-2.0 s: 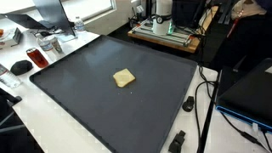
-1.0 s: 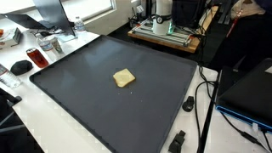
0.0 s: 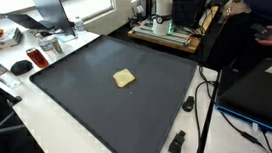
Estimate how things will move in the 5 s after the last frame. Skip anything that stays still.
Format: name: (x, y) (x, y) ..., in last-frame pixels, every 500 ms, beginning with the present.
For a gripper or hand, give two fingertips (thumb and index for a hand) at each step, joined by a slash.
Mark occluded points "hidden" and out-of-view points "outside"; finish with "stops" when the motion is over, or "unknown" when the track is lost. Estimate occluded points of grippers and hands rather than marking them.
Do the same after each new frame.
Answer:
human hand: (267, 27)/(255, 39) (246, 17)/(236, 25) (224, 7)/(217, 11) (211, 0)/(205, 2) (212, 0)/(206, 2) (217, 4)/(209, 8) (229, 14)/(212, 22) outside outside outside outside

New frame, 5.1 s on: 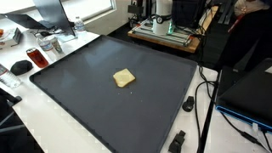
gripper: (133, 4)/(139, 5) (120, 31)/(124, 33) (111, 49)/(114, 52) (112, 54)/(115, 57) (114, 56)/(116, 59) (116, 65)/(118, 68) (119, 73)/(121, 76) (122, 75)/(124, 78) (127, 72)/(129, 75) (126, 66)/(128, 68) (124, 60)/(126, 62)

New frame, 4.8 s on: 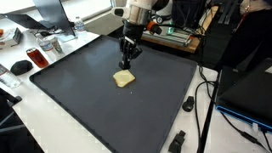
human hand: outside outside outside outside outside outside (240, 3)/(231, 6) (252, 9)/(240, 16) (265, 15)/(248, 26) outside outside
gripper: (125, 63)/(127, 65) (125, 55)/(127, 57) (125, 55)/(127, 56) (123, 54)/(125, 55) (111, 49)/(113, 50) (109, 52)/(110, 52) (103, 59)/(104, 59) (99, 63)/(101, 64) (99, 70)/(100, 72) (100, 76)/(102, 79) (102, 82)/(104, 85)

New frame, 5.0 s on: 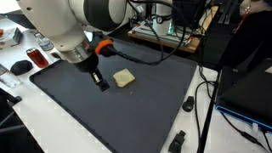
gripper: (102, 82)/(104, 85) (107, 80)/(108, 82) (111, 69)/(112, 72) (113, 66)/(114, 68) (114, 68)/(115, 70) (115, 69)/(116, 72) (115, 71)/(116, 73) stops

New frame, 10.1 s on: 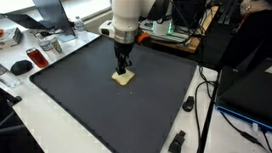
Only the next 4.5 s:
gripper: (120, 67)/(122, 70) (118, 70)/(119, 73) (117, 71)/(117, 75) (117, 74)/(118, 78) (112, 74)/(113, 78) (106, 70)/(107, 74) (102, 64)/(104, 66) (101, 63)/(102, 64) (99, 66)/(100, 67) (96, 65)/(97, 66)

